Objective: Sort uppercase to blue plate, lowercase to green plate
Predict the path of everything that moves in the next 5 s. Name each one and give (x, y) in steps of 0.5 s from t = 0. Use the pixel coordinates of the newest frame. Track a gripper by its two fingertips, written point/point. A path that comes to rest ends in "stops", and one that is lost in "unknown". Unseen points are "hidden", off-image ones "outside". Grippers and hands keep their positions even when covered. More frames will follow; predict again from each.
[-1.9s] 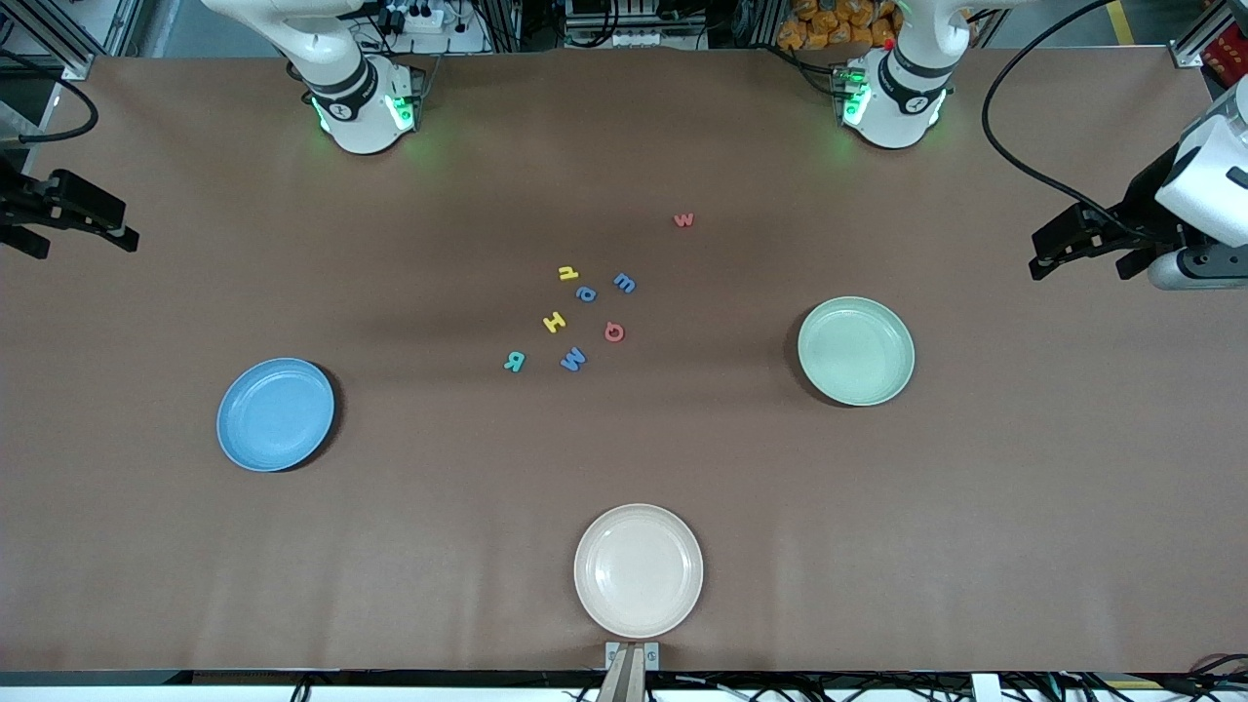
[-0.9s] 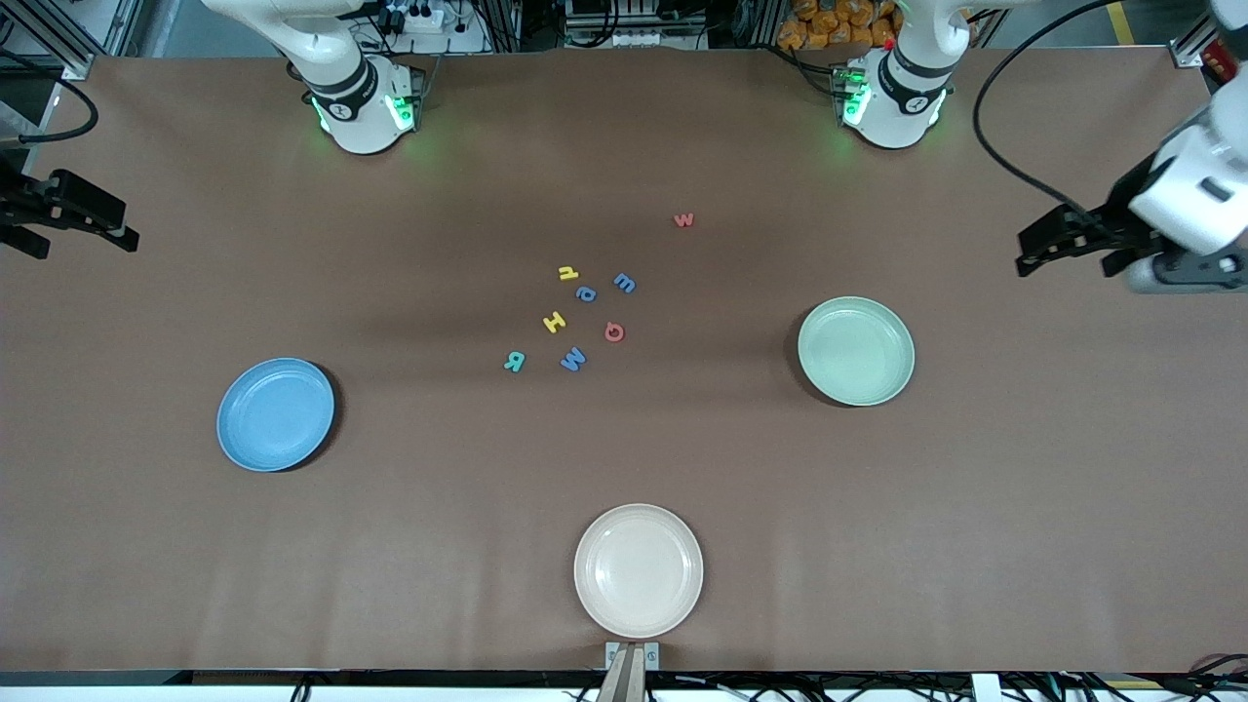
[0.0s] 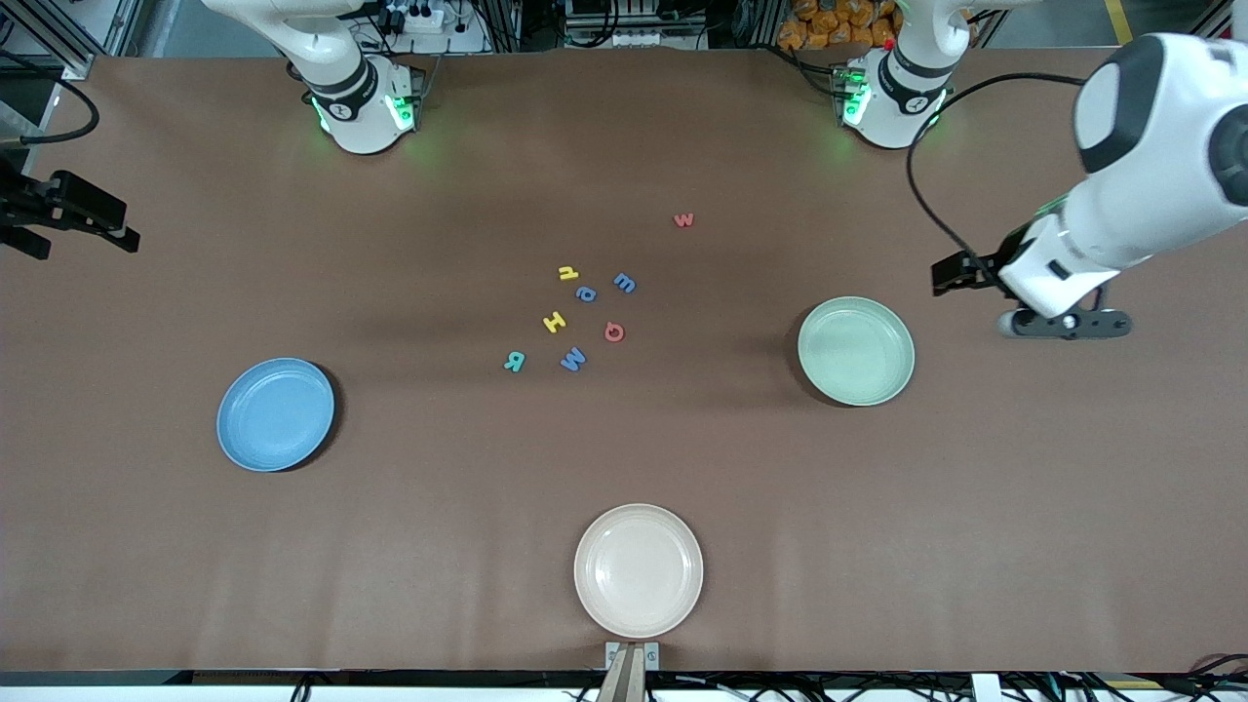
robot's left gripper: (938, 291)/(1004, 292) (853, 302)/(916, 302) (760, 267)/(825, 268) (733, 281)/(794, 275) (685, 309)/(740, 296) (655, 286)/(706, 271) (667, 262)/(715, 248) (671, 239)/(716, 223) (662, 220)/(706, 206) (665, 208)/(709, 195) (666, 204)/(709, 192)
robot's right gripper: (56, 254)/(138, 247) (78, 266)/(157, 258) (126, 317)/(201, 308) (175, 337)/(246, 327) (200, 354)/(270, 347) (213, 349)/(280, 347) (246, 353)/(312, 355) (260, 354)/(325, 359) (290, 356)/(353, 365) (307, 366)/(368, 376) (308, 373)/(369, 384)

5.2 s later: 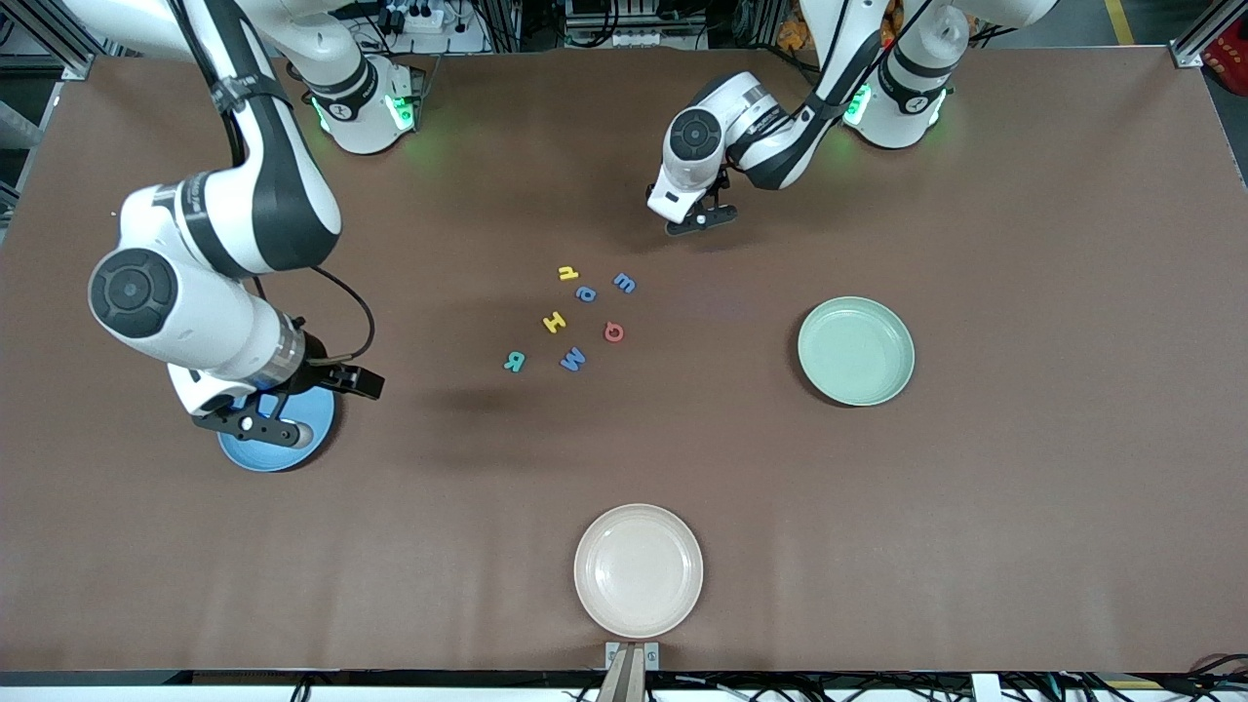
robot's left gripper: (665, 205)/(708, 193) (661, 205)/(704, 197) (665, 214)/(706, 209) (670, 225)/(710, 220) (671, 225)/(707, 218) (673, 225)/(705, 218) (673, 224)/(702, 216) (671, 222)/(698, 215) stops
robot's right gripper: (315, 379)/(375, 391) (330, 389)/(385, 405) (333, 408)/(387, 424) (339, 417)/(392, 434) stops

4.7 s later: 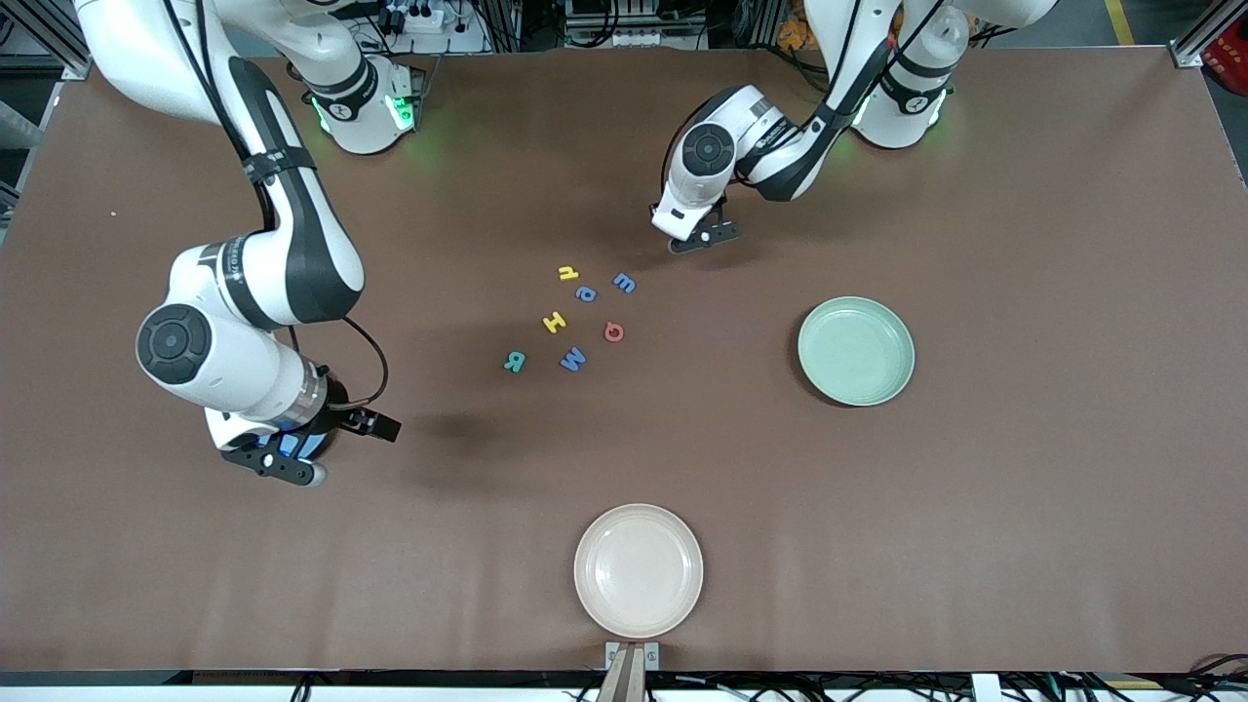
robot's left gripper: (674, 221)/(692, 216) (673, 221)/(691, 216) (674, 228)/(692, 222) (691, 251)/(710, 246) (748, 284)/(769, 281) (823, 314)/(845, 312) (851, 327)/(873, 326) (843, 344)/(876, 344) (845, 347)/(881, 347) (848, 351)/(886, 350) (856, 351)/(895, 349)
robot's right gripper: (339, 418)/(392, 434) (339, 418)/(392, 435) (330, 422)/(383, 440) (328, 423)/(381, 440) (337, 419)/(389, 438) (394, 402)/(444, 424) (456, 385)/(505, 409) (496, 371)/(539, 399) (529, 370)/(570, 397) (556, 349)/(598, 372) (558, 348)/(597, 374)

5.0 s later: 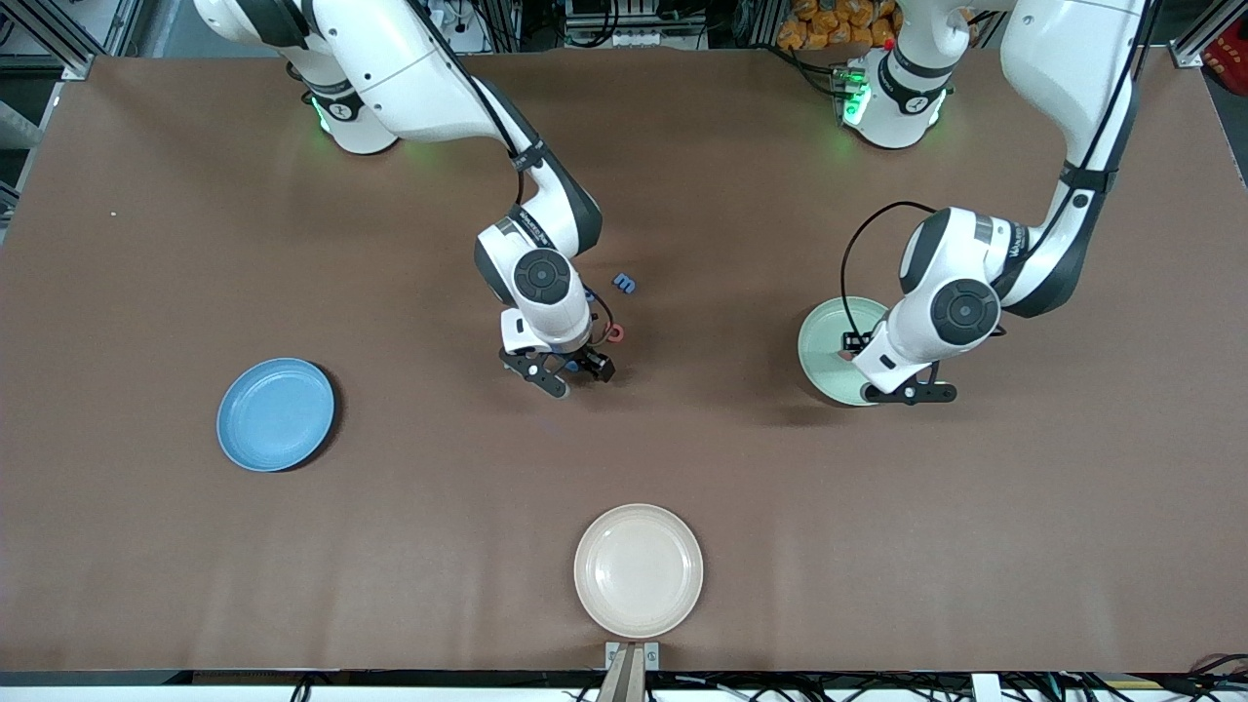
blue uppercase letter M: (573, 359) (573, 359) hidden hidden hidden hidden hidden (279, 427) stops
robot's left gripper: (856, 351)/(895, 349) (857, 352)/(900, 350) (856, 351)/(898, 349) (837, 350)/(879, 345) (775, 344)/(815, 334) (704, 325)/(741, 311) (654, 310)/(687, 289) (643, 305)/(669, 277) (621, 305)/(643, 276) (615, 312)/(636, 284) (609, 303)/(629, 278)
robot's right gripper: (558, 348)/(597, 374) (561, 351)/(596, 375) (574, 361)/(588, 371) (558, 375)/(572, 385) (466, 395)/(483, 405) (383, 407)/(401, 414) (304, 416)/(324, 420) (251, 415)/(276, 419) (241, 412)/(294, 419) stops

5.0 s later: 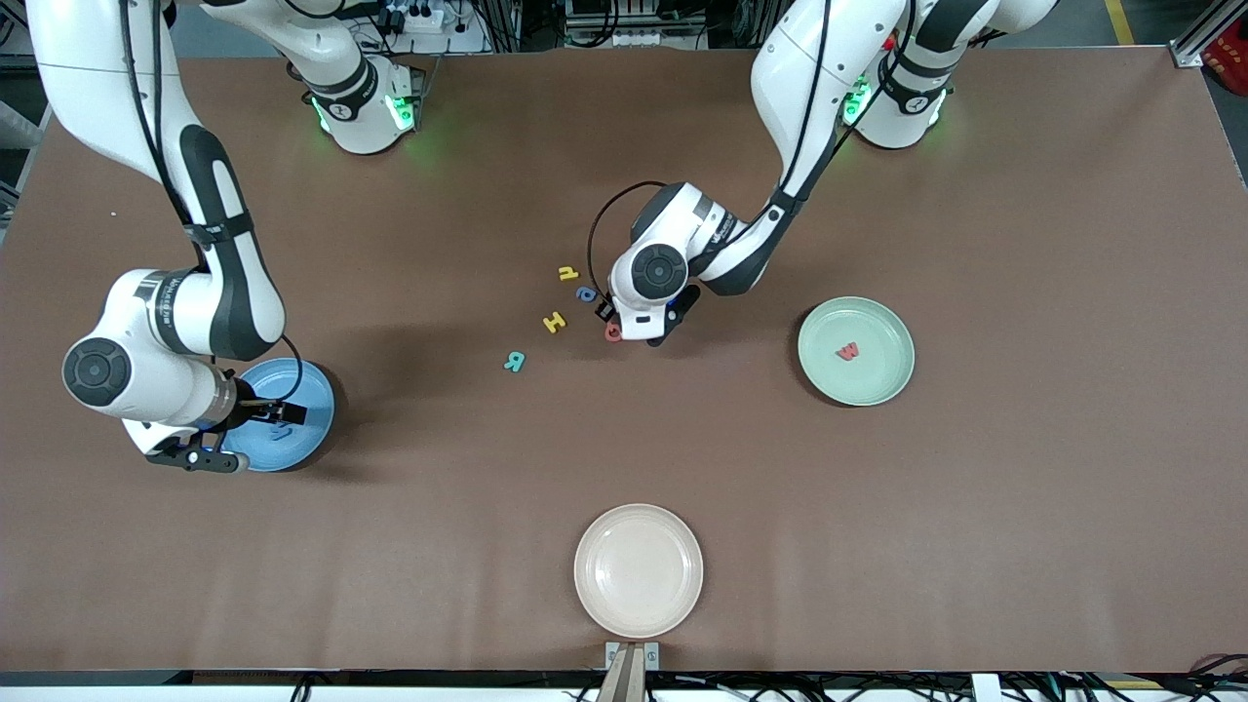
robot's left gripper: (609, 303)/(629, 278) (608, 294)/(631, 271) (607, 291)/(631, 271) (612, 291)/(636, 274) (617, 290)/(634, 277) (619, 288)/(631, 279) (619, 287)/(630, 279) (622, 283)/(633, 275) (636, 277)/(647, 270) (680, 301)/(693, 295) (748, 297)/(761, 292)
robot's right gripper: (246, 411)/(299, 418) (246, 411)/(299, 418) (248, 411)/(301, 418) (259, 412)/(313, 418) (259, 413)/(313, 418) (259, 413)/(312, 418) (259, 413)/(312, 418) (259, 413)/(312, 418) (265, 413)/(319, 419) (299, 411)/(351, 420) (353, 403)/(405, 414)

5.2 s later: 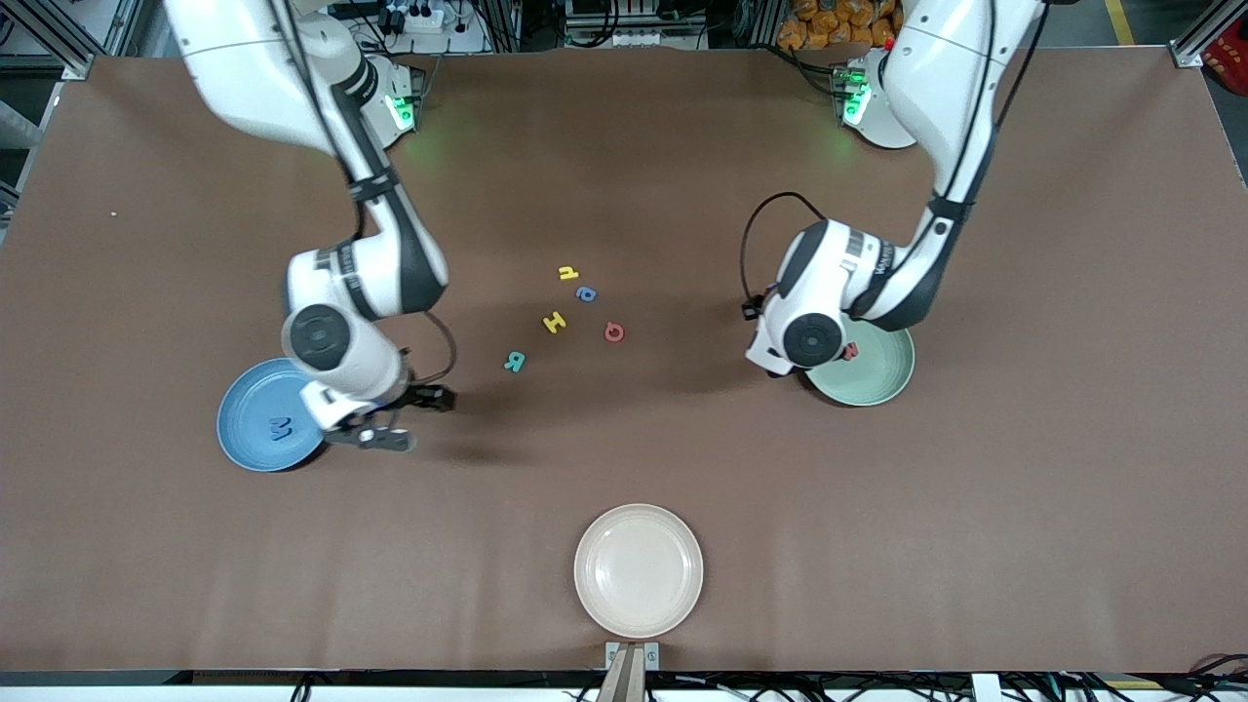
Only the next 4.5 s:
robot's left gripper: (771, 295)/(785, 290) (822, 291)/(836, 288) (835, 311)/(850, 310) (828, 327)/(844, 325) (816, 335)/(851, 331) (797, 333)/(831, 324) (759, 323)/(791, 310) (740, 322)/(771, 306) (727, 321)/(754, 300) (705, 311)/(729, 286)
robot's right gripper: (388, 398)/(441, 405) (454, 394)/(507, 387) (522, 363)/(569, 344) (528, 352)/(569, 327) (534, 342)/(574, 316) (534, 336)/(574, 310) (533, 334)/(572, 308) (541, 331)/(566, 315) (533, 339)/(548, 331) (451, 377)/(470, 371)

